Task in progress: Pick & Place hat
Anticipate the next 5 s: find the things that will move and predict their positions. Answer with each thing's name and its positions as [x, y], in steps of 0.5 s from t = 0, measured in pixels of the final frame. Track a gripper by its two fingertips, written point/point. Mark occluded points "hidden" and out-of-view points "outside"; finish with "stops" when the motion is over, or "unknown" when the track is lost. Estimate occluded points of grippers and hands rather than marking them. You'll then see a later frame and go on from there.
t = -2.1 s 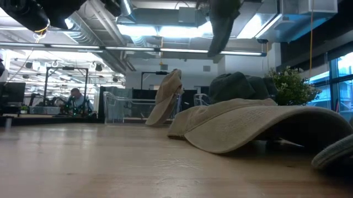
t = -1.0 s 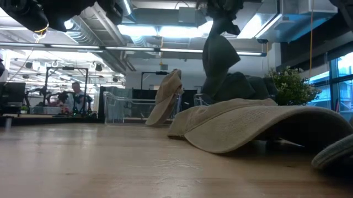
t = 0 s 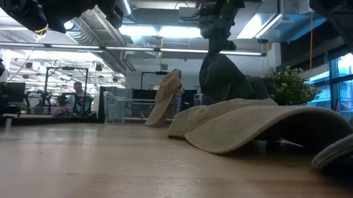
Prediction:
dark green cap: [220, 85] [218, 88] [214, 92] stops
tan cap: [259, 125] [259, 125] [259, 125] [259, 125] [259, 125] [259, 125] [259, 125] [259, 125] [260, 125] [261, 123] [244, 105]
robot's left gripper: outside outside outside outside [146, 6]/outside [154, 51]/[152, 37] [175, 94]/[179, 82] [174, 119]/[180, 107] [183, 116]/[189, 103] [186, 114]/[188, 108] [189, 73]/[189, 73]
robot's right gripper: [210, 57]/[211, 58] [209, 58]/[211, 60] [214, 44]/[218, 47] [214, 3]/[217, 10] [224, 11]/[224, 21] [229, 6]/[229, 17] stops

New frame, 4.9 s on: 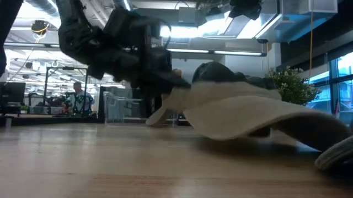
tan cap: [255, 113] [200, 75] [136, 39] [130, 21] [141, 9] [146, 4] [150, 3] [155, 3] [159, 1] hidden [147, 7]
robot's left gripper: [187, 87]/[187, 87] [178, 11]/[178, 11] outside outside outside outside outside outside outside outside outside
robot's right gripper: [231, 7]/[230, 17] outside outside/[186, 12] outside/[156, 25] outside/[145, 16] outside/[138, 11] outside outside outside outside outside

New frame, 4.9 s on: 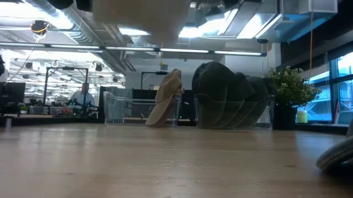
tan cap: [142, 8] [168, 1] [188, 8] [188, 12] [189, 17] [183, 18] [168, 4] [188, 3] [193, 3] [179, 8] [180, 8]
robot's left gripper: outside outside outside [158, 16]/[159, 2] [152, 12]/outside [153, 12]/outside [146, 27]/[147, 12] outside outside outside outside

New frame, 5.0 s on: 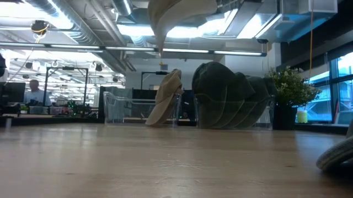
tan cap: [180, 8] [163, 1] [169, 4] [173, 8] [167, 16] [162, 24] [157, 38] [156, 58] [154, 68] [148, 84] [155, 94]
robot's left gripper: outside outside outside outside outside outside [153, 12]/[152, 12] [153, 35]/[152, 35] [153, 40]/[152, 40] [149, 56]/[148, 56] [158, 67]/[156, 68]

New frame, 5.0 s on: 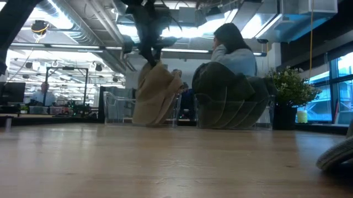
dark gray-green cap: [344, 151] [344, 151] [344, 151] [344, 151] [344, 151] [344, 151] [344, 151] [343, 150] [337, 144] [329, 135] [327, 95]
robot's left gripper: [158, 67]/[156, 68] [163, 68]/[160, 69] [171, 56]/[165, 60] [168, 8]/[166, 3] outside outside outside stops
robot's right gripper: outside outside outside outside outside/[286, 4] outside outside outside outside outside outside

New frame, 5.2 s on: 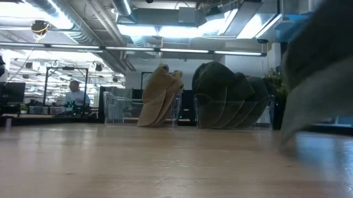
dark gray-green cap: [328, 71] [275, 44] [222, 16] [211, 45] [222, 62] [213, 71] [208, 72] [203, 71] [205, 72] [207, 75] [206, 75]
robot's left gripper: outside [159, 10]/outside [157, 15]/[156, 3] [155, 17]/[154, 6] [155, 17]/[154, 6] [155, 14]/[154, 2] [153, 16]/[151, 4] [152, 16]/[150, 4] [149, 20]/[146, 9] [149, 20]/[146, 9] [149, 18]/[147, 6]
robot's right gripper: outside outside outside [207, 28]/[208, 28] [225, 39]/[225, 39] [211, 50]/[211, 50] [203, 53]/[204, 53] [196, 53]/[197, 53] [198, 55]/[203, 55] [211, 33]/[221, 38] [219, 50]/[228, 55]

